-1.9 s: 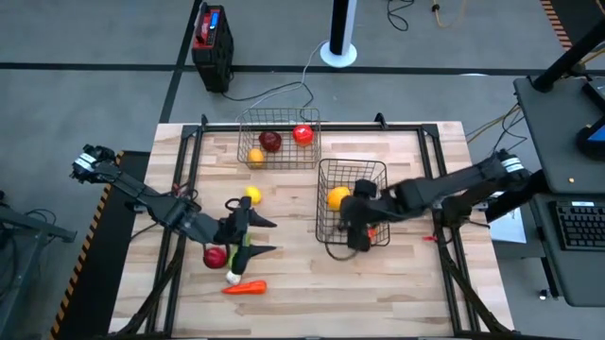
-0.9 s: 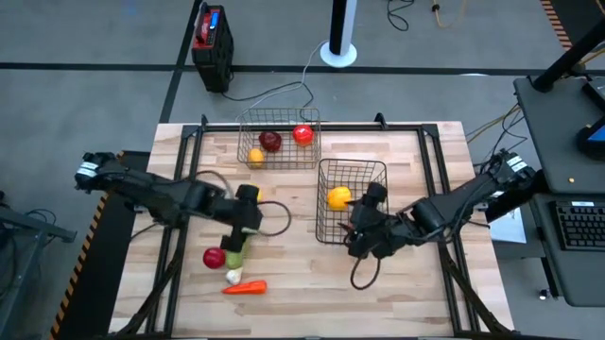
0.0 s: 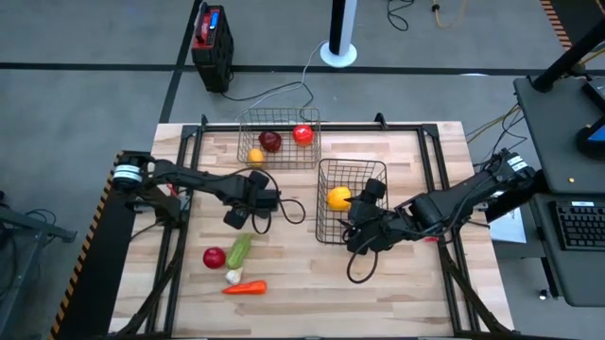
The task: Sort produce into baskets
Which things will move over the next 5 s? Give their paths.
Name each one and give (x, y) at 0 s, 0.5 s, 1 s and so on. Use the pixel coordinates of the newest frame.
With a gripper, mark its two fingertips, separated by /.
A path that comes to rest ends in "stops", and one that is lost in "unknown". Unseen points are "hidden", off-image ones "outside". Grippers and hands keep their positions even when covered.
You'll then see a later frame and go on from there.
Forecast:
robot's left gripper: (254, 194)/(247, 206) (256, 188)/(249, 200) (257, 187)/(250, 200) (252, 195)/(246, 207) (239, 198)/(239, 212) (233, 178)/(246, 182) (229, 189)/(245, 190) (232, 196)/(249, 194) (236, 193)/(252, 190) stops
robot's right gripper: (338, 219)/(344, 201) (339, 219)/(344, 202) (340, 220)/(346, 202) (340, 220)/(345, 202) (339, 224)/(345, 207) (338, 222)/(343, 206) (338, 218)/(342, 202) (347, 227)/(348, 210) (353, 227)/(353, 210) stops

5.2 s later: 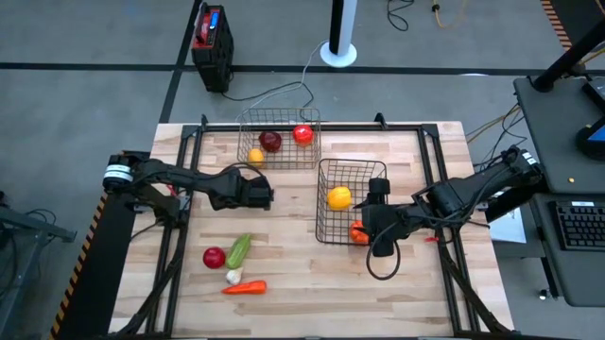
yellow lemon: hidden hidden hidden hidden hidden hidden (286, 135) (288, 143) (294, 155) stops
robot's left gripper: (235, 192)/(252, 187) (234, 194)/(250, 190) (235, 195)/(249, 192) (237, 195)/(248, 193) (238, 200)/(250, 204) (268, 158)/(273, 170) (279, 130)/(282, 142) (278, 135)/(280, 148) (279, 129)/(282, 145) (279, 159)/(282, 178) (246, 209)/(252, 229)
robot's right gripper: (355, 227)/(354, 209) (355, 227)/(354, 209) (355, 227)/(354, 209) (355, 227)/(354, 209) (355, 227)/(354, 209) (354, 226)/(353, 209) (354, 226)/(353, 209) (353, 226)/(354, 208) (353, 224)/(354, 207) (347, 227)/(350, 211) (332, 237)/(335, 221)

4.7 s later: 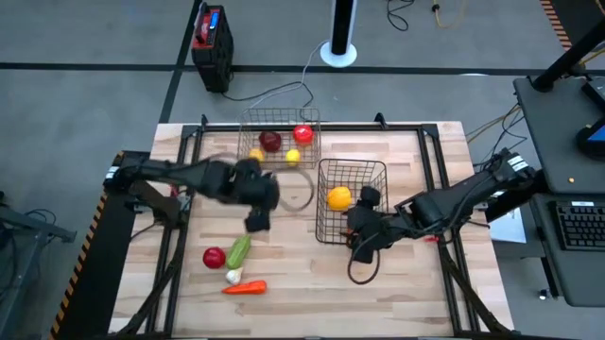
green gourd: (238, 251) (238, 251) (238, 251) (238, 251) hidden hidden hidden (282, 218) (322, 218) (335, 209) (335, 212)
robot's left gripper: (266, 184)/(269, 204) (236, 221)/(245, 239) (234, 229)/(245, 245) (231, 234)/(245, 246) (236, 237)/(248, 249) (237, 237)/(248, 249) (245, 236)/(252, 246) (280, 196)/(289, 208) (334, 207)/(337, 223) (339, 199)/(341, 215) (341, 201)/(344, 215)
robot's right gripper: (340, 231)/(343, 215) (330, 238)/(333, 222) (330, 238)/(333, 222) (330, 238)/(333, 221) (329, 236)/(332, 220) (329, 236)/(332, 220) (329, 236)/(332, 220) (338, 237)/(341, 220) (356, 230)/(360, 212) stops

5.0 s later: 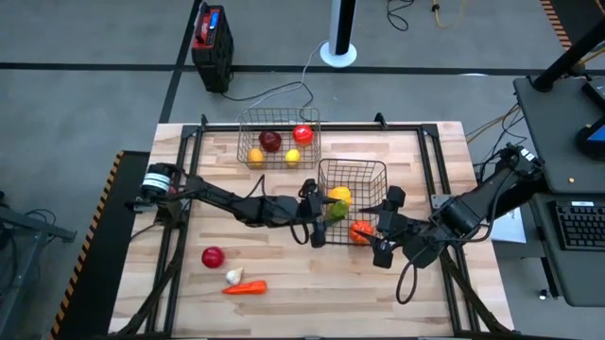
green gourd: (335, 212) (343, 220) (353, 215) stops
robot's left gripper: (341, 201)/(344, 215) (340, 198)/(344, 215) (324, 211)/(325, 231) (262, 251)/(262, 270) (237, 264)/(247, 277) (230, 264)/(239, 278) (230, 265)/(239, 277) (232, 265)/(239, 277) (236, 267)/(242, 280) (238, 270)/(241, 277) (252, 260)/(254, 267)

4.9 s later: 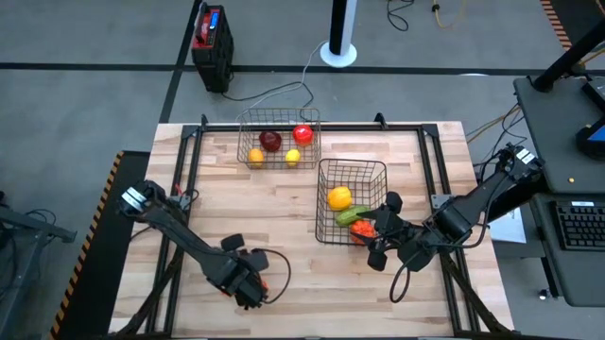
white garlic bulb: hidden hidden (283, 236) (292, 199) (289, 167) (290, 185) (292, 203) (287, 185) (279, 144) hidden hidden
robot's left gripper: (246, 262)/(248, 270) (275, 245)/(276, 254) (287, 232)/(287, 241) (298, 194)/(299, 202) (290, 156)/(292, 165) (293, 178)/(293, 187) (297, 200)/(297, 210) (296, 203)/(296, 213) (278, 142)/(283, 148) (274, 128)/(278, 133) (272, 132)/(276, 137)
robot's right gripper: (351, 232)/(356, 216) (350, 234)/(355, 218) (345, 237)/(349, 220) (336, 219)/(340, 203) (341, 180)/(348, 163) (338, 206)/(341, 188) (333, 220)/(335, 203) stops

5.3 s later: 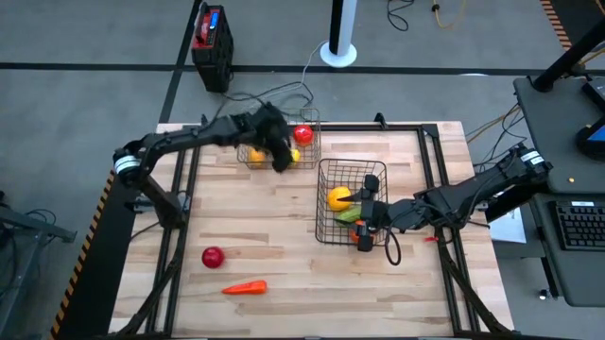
white garlic bulb: hidden (330, 186) (333, 190) (335, 194) (337, 195) (337, 195) (337, 195) hidden hidden (347, 182) (346, 183)
robot's left gripper: (286, 147)/(290, 152) (332, 181)/(332, 189) (336, 186)/(336, 194) (337, 191)/(337, 199) (339, 191)/(339, 200) (339, 191)/(339, 200) (323, 184)/(323, 201) (283, 192)/(284, 206) (254, 210)/(261, 221) (221, 236)/(230, 247) (202, 251)/(214, 261)
robot's right gripper: (334, 218)/(336, 201) (336, 210)/(341, 194) (335, 209)/(340, 193) (333, 206)/(338, 190) (332, 207)/(336, 191) (332, 205)/(335, 193) (339, 205)/(342, 194) (363, 197)/(368, 189) (364, 193)/(371, 183) stops

